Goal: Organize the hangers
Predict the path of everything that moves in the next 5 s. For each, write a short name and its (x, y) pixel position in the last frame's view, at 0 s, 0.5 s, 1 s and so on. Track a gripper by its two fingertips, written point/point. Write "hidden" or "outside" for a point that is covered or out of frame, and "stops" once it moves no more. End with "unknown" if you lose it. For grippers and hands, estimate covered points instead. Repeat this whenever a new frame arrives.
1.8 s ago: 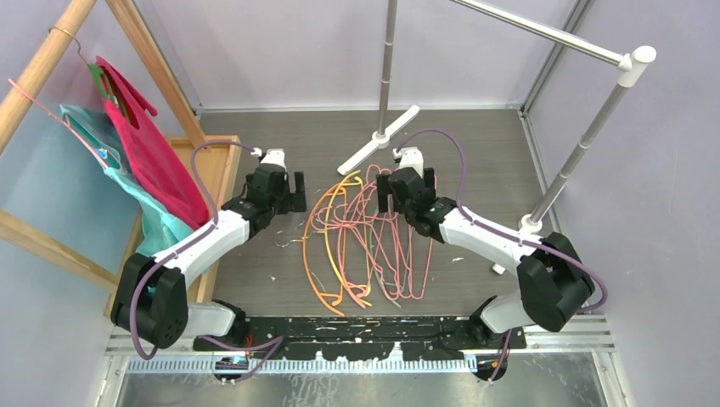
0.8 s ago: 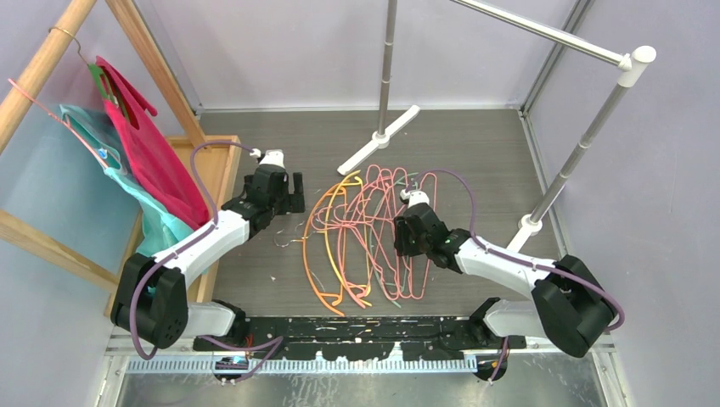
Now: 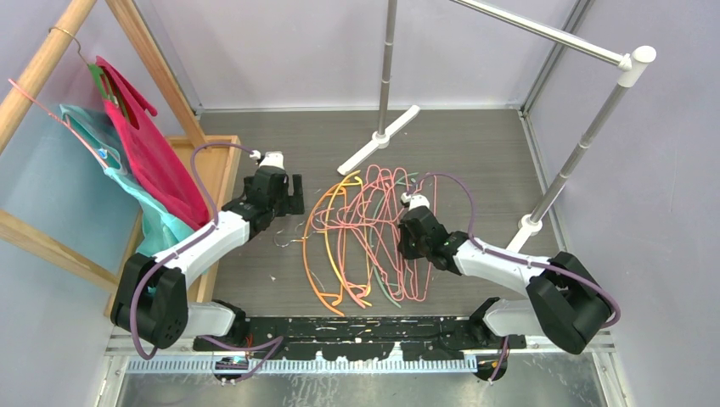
pink wire hanger: (407, 234) (413, 212) (438, 123) (470, 72) (505, 63) (498, 60) (453, 51) (450, 40) (449, 41) (434, 59) (436, 63)
robot's right gripper: (401, 248)/(401, 248) (402, 230)/(402, 230) (408, 143)/(408, 143) (438, 86)/(438, 86) (472, 75)/(473, 76) (474, 80)/(475, 80) (424, 70)/(424, 70) (415, 65)/(417, 66) (409, 103)/(434, 112) (411, 141)/(438, 145) (389, 244)/(406, 240)

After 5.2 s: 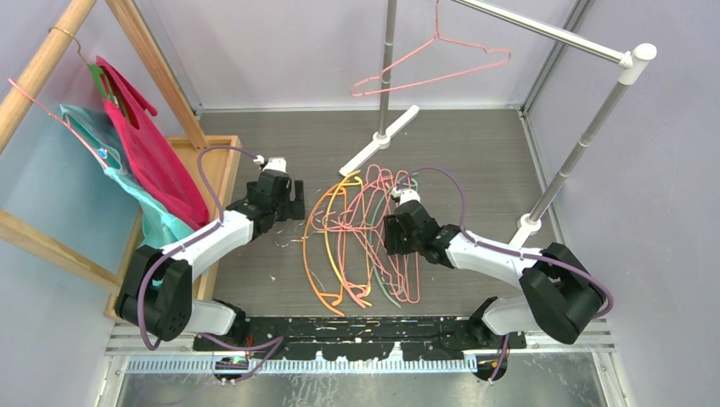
pink wire hanger: (433, 63) (434, 62) (437, 62) (435, 59) (440, 60) (445, 62) (441, 63) (439, 62) (436, 62) (428, 54) (415, 60)
pink wire hanger: (395, 235) (395, 235) (401, 229) (426, 194) (445, 154) (464, 114) (467, 92) (473, 68) (472, 51) (461, 48) (422, 55)
robot's right gripper: (385, 245)/(400, 242) (379, 249)/(391, 245) (388, 249)/(389, 249) (415, 211)/(416, 211) (432, 181)/(432, 181) (435, 138)/(436, 138) (421, 118)/(422, 118) (441, 88)/(442, 88) (446, 70)/(447, 70) (438, 69)/(439, 69) (409, 63)/(410, 63)

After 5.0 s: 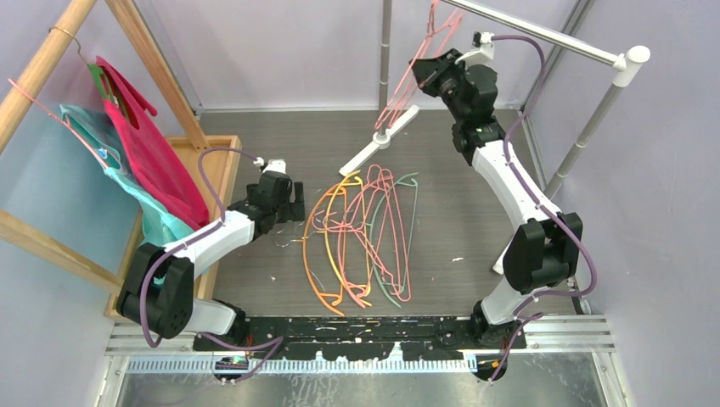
pink wire hanger: (416, 61) (397, 44) (388, 44) (399, 48) (399, 40) (396, 53) stops
pink wire hanger: (423, 55) (400, 44) (395, 41) (417, 42) (411, 42) (402, 56) stops
pink wire hanger: (381, 233) (381, 233) (381, 233) (381, 233) (381, 233) (381, 233) (382, 233) (384, 234) (386, 235) (406, 211) (430, 152)
robot's right gripper: (411, 63)/(412, 64) (389, 52)/(390, 53) (377, 47)/(378, 48) (380, 73)/(391, 78) (390, 91)/(414, 100) (392, 149)/(415, 153) (373, 246)/(391, 241) (372, 251)/(382, 248) (378, 249)/(379, 249) (395, 230)/(396, 230) (407, 174)/(408, 174)

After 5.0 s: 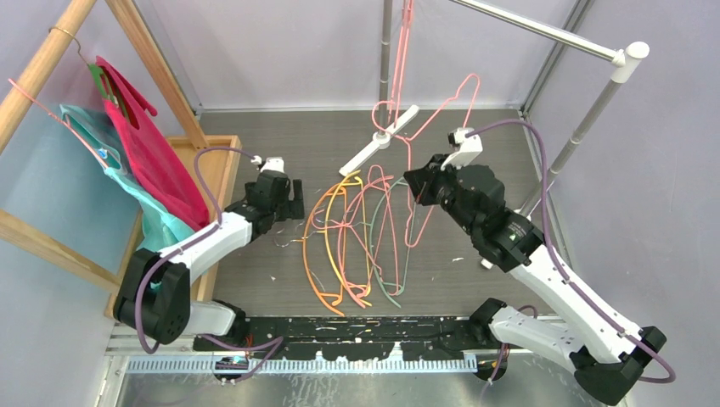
pink wire hanger: (431, 151) (439, 103) (436, 74) (432, 49) (420, 51) (408, 52) (412, 54) (422, 55) (425, 58) (421, 54) (418, 58)
pink wire hanger: (370, 229) (370, 229) (370, 229) (370, 229) (370, 229) (370, 229) (370, 229) (370, 229) (370, 229) (374, 230) (386, 219)
robot's right gripper: (407, 173)/(408, 173) (414, 120)/(415, 120) (414, 81)/(414, 81) (414, 61)/(414, 61) (414, 57)/(415, 57) (414, 68)/(424, 77) (382, 146)/(403, 147) (369, 234)/(388, 227) (366, 251)/(382, 243) (373, 255)/(375, 254) (384, 243)/(385, 243)

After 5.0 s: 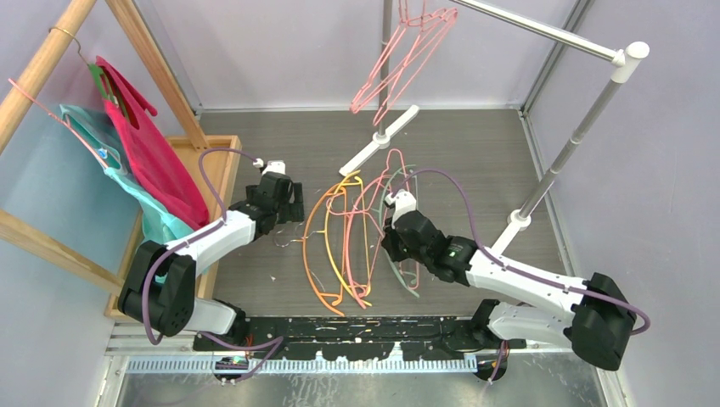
pink wire hanger: (387, 218) (383, 227) (380, 233) (380, 233) (380, 233) (384, 229) (394, 218) (388, 220) (359, 243) (380, 218) (411, 179)
robot's right gripper: (384, 243)/(385, 242) (377, 252)/(380, 251) (374, 258)/(381, 255) (374, 253)/(387, 248) (379, 254)/(389, 250) (379, 258)/(384, 256) (391, 247)/(392, 247) (379, 246)/(379, 246) (362, 275)/(362, 275) (383, 248)/(384, 247) (404, 206)/(405, 206)

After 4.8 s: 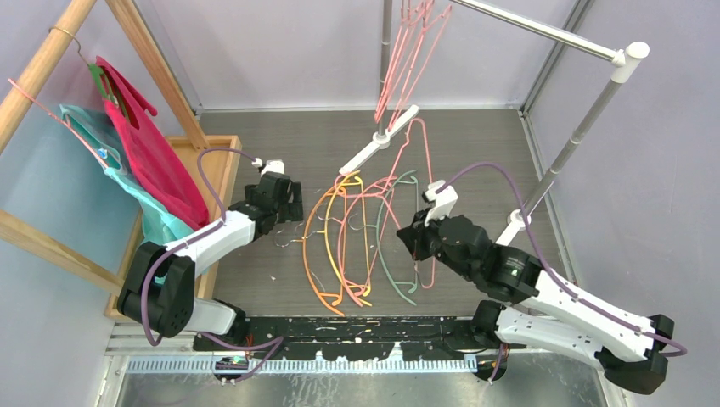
pink wire hanger: (404, 200) (421, 146) (448, 95) (448, 58) (446, 49) (445, 46) (421, 51) (415, 53) stops
robot's right gripper: (399, 231)/(399, 231) (409, 185)/(410, 185) (427, 130)/(428, 130) (434, 92)/(434, 92) (435, 79)/(435, 79) (434, 75)/(434, 75) (416, 72)/(416, 72) (400, 68)/(400, 68) (398, 78)/(406, 82) (420, 86)/(437, 92) (391, 194)/(413, 192)

